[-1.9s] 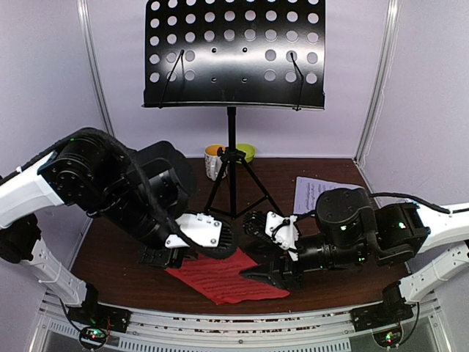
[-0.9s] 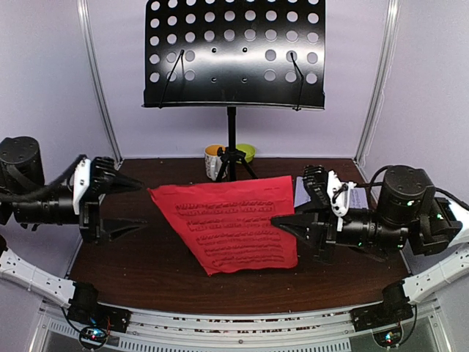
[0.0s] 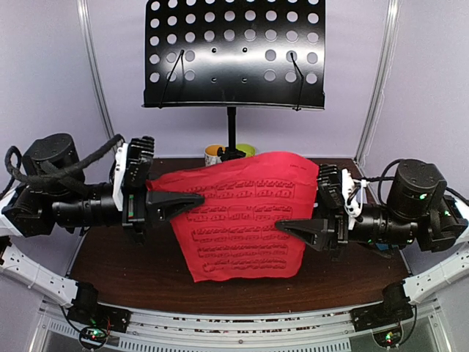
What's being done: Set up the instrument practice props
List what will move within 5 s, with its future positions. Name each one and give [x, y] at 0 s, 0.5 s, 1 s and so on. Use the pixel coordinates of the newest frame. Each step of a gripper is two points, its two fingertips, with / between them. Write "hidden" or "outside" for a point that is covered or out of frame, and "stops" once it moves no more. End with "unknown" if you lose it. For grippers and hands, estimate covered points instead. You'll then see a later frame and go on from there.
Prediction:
red music sheet: [238, 219] [245, 178] [246, 119] [247, 60] [246, 41] [244, 42] [234, 41] [229, 43] [239, 39] [233, 39] [241, 42]
left gripper: [204, 200]/[203, 197] [196, 183]/[183, 153] [186, 133]/[178, 113] [177, 82]/[173, 73] [179, 65]/[177, 60] [183, 68]/[181, 64] [179, 67]/[177, 63] stops
right gripper: [275, 225]/[276, 222] [281, 171]/[283, 168] [284, 101]/[286, 99] [287, 31]/[289, 29] [279, 12]/[281, 9] [273, 16]/[276, 13] [265, 13]/[267, 10] [259, 14]/[262, 11] [273, 9]/[276, 7] [262, 8]/[264, 6] [272, 12]/[275, 10]

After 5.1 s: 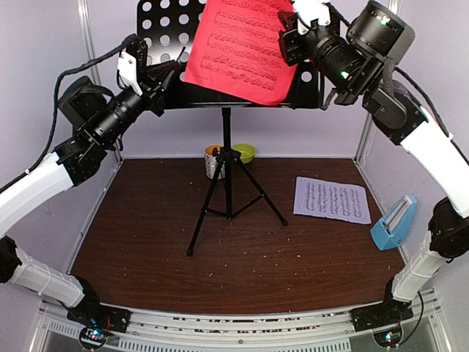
red music sheet: [245, 43] [238, 38] [206, 43] [190, 41] [181, 46] [178, 48] stops
left gripper: [179, 66]/[177, 62] [181, 67]/[180, 63] [187, 70]/[185, 66] [188, 70]/[186, 67] [188, 70]/[186, 67] [184, 69]/[177, 63] [177, 67]/[165, 57] [169, 70]/[152, 56] [177, 118]/[161, 100] [184, 166]/[170, 144] [192, 171]/[178, 147]
right gripper: [278, 14]/[281, 12] [266, 9]/[269, 7] [230, 14]/[233, 12] [216, 13]/[218, 11] [208, 20]/[210, 18] [213, 19]/[225, 14] [222, 16]/[248, 7] [237, 19]/[273, 7] [267, 96]/[291, 88] [297, 173]/[309, 170] [303, 190]/[308, 177]

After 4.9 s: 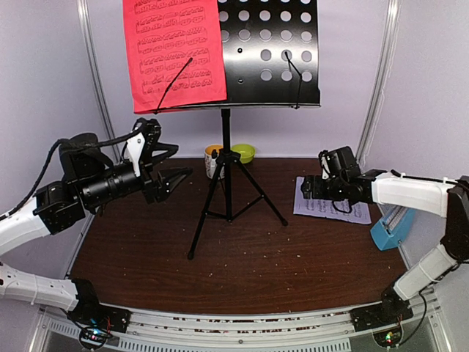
right gripper: [303, 191]/[308, 178] [303, 188]/[308, 173] [310, 192]/[315, 177] [313, 196]/[320, 181] [314, 201]/[323, 187] [320, 205]/[331, 191] [327, 209]/[339, 195] [328, 217]/[331, 201] [327, 221]/[326, 206] [327, 216]/[327, 204] [332, 211]/[331, 190]

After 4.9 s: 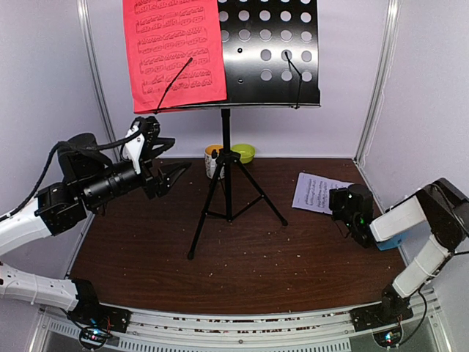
lavender music sheet: [331, 196] [331, 196] [331, 196] [331, 196] [331, 196] [331, 196] [331, 196] [331, 196] [331, 195] [333, 191] [335, 184]
left gripper: [191, 163]/[175, 140] [192, 163]/[177, 140] [193, 163]/[177, 140] [194, 162]/[178, 138] [194, 160]/[178, 136] [193, 158]/[176, 135] [191, 155]/[174, 132] [188, 155]/[171, 131] stops
right gripper: [331, 210]/[330, 191] [333, 213]/[333, 188] [329, 216]/[330, 196] [324, 217]/[327, 200] [322, 212]/[325, 196] [327, 212]/[330, 187] [330, 220]/[333, 189] [325, 225]/[329, 195] [321, 219]/[327, 193] [321, 208]/[324, 197] [327, 191]/[328, 186]

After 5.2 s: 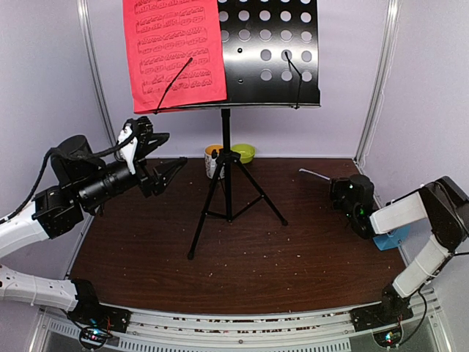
lavender music sheet: [337, 180] [344, 183] [330, 198] [301, 223] [281, 238] [273, 249] [263, 264] [250, 267] [239, 239] [229, 211] [226, 191]
left gripper: [188, 159]/[170, 135] [190, 169]/[174, 142] [208, 198]/[195, 165] [215, 219]/[210, 181] [223, 233]/[219, 194] [224, 235]/[222, 192] [225, 235]/[227, 189] [229, 239]/[231, 204] [214, 215]/[215, 191] [199, 191]/[198, 179] [185, 174]/[184, 171]
right gripper: [331, 183]/[331, 180] [339, 175]/[341, 172] [327, 201]/[328, 198] [309, 239]/[310, 236] [304, 260]/[305, 257] [302, 271]/[303, 268] [296, 283]/[297, 280] [292, 288]/[294, 281] [297, 279]/[302, 257] [303, 269]/[310, 233] [308, 251]/[315, 215]

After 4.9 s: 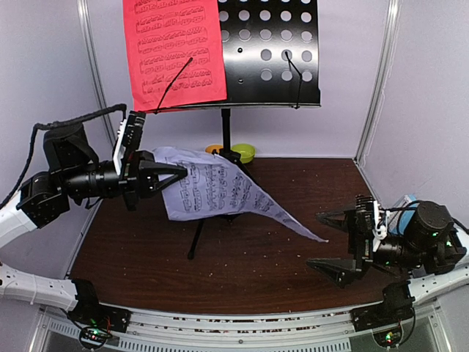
lavender music sheet: [221, 190] [238, 193] [241, 208] [242, 224] [238, 223] [235, 229] [229, 217] [212, 140] [195, 64] [200, 43] [203, 43]
left gripper: [188, 173]/[186, 169] [179, 178]/[177, 174] [191, 199]/[190, 196] [205, 222]/[204, 219] [214, 220]/[213, 217] [220, 224]/[219, 221] [219, 204]/[218, 201] [194, 119]/[192, 116] [168, 34]/[167, 31] [172, 10]/[171, 6] [177, 10]/[175, 7]
right gripper: [306, 262]/[316, 216] [311, 219]/[313, 213] [306, 219]/[308, 216] [300, 222]/[302, 219] [295, 221]/[296, 218] [295, 223]/[296, 220] [293, 210]/[295, 207] [304, 141]/[305, 138] [314, 71]/[316, 68] [291, 62]/[293, 58] [287, 66]/[289, 62]

